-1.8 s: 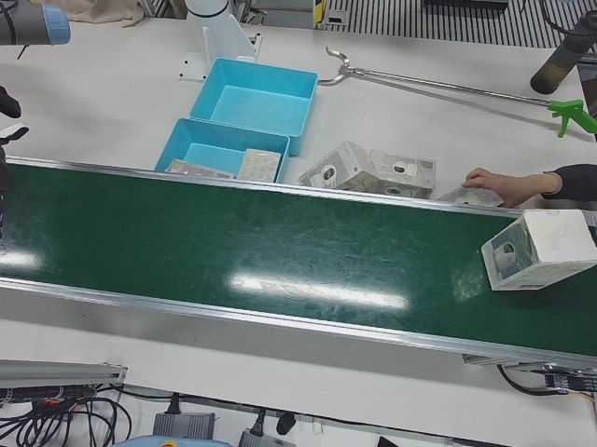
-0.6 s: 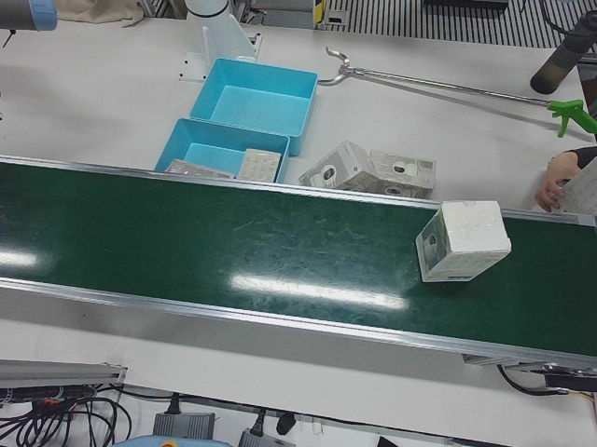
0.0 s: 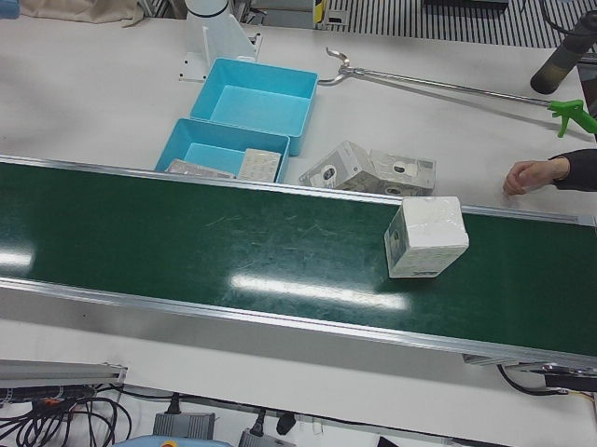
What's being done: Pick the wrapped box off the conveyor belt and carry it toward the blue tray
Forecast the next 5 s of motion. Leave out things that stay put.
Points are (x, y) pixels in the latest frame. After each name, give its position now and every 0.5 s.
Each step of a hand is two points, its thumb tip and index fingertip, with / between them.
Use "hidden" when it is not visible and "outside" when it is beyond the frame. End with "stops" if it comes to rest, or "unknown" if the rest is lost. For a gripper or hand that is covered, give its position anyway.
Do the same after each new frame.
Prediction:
white plastic-wrapped box: (425, 237) (394, 233) (361, 230) (329, 226) (297, 223) (265, 220) (235, 216) (206, 212) (180, 210) (154, 206) (125, 203)
five-fingered robot hand (left): outside outside (13, 119)/(0, 210) (18, 123)/(0, 214) (25, 130)/(0, 220) (30, 136)/(0, 226) (27, 139)/(0, 229) (25, 142)/(0, 231) (23, 142)/(0, 231) (21, 142)/(0, 231) (26, 143)/(0, 230)
human hand (right): (524, 191)/(508, 194) (507, 201)/(502, 196) stops

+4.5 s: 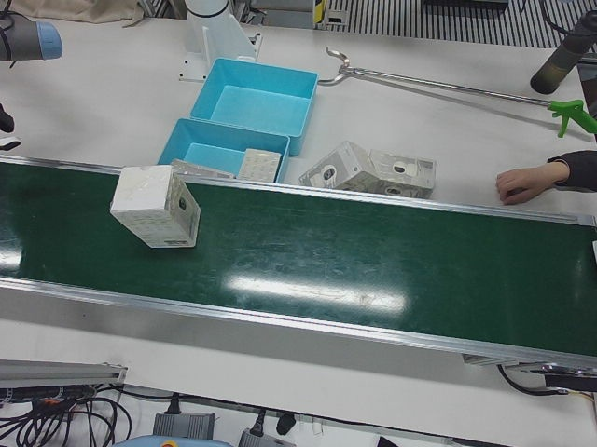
white plastic-wrapped box: (156, 207) (127, 203) (98, 200) (73, 196) (49, 193) (41, 181) (52, 160) (64, 138) (129, 113) (184, 98) (216, 95)
five-fingered robot hand (left): (21, 142)/(0, 231) (26, 143)/(0, 230) (31, 143)/(0, 228) (33, 148)/(1, 227) (35, 153)/(2, 225) (41, 148)/(12, 211) (53, 132)/(33, 184) (65, 116)/(54, 157) (127, 100)/(129, 133) (173, 90)/(188, 120) (192, 86)/(222, 119)

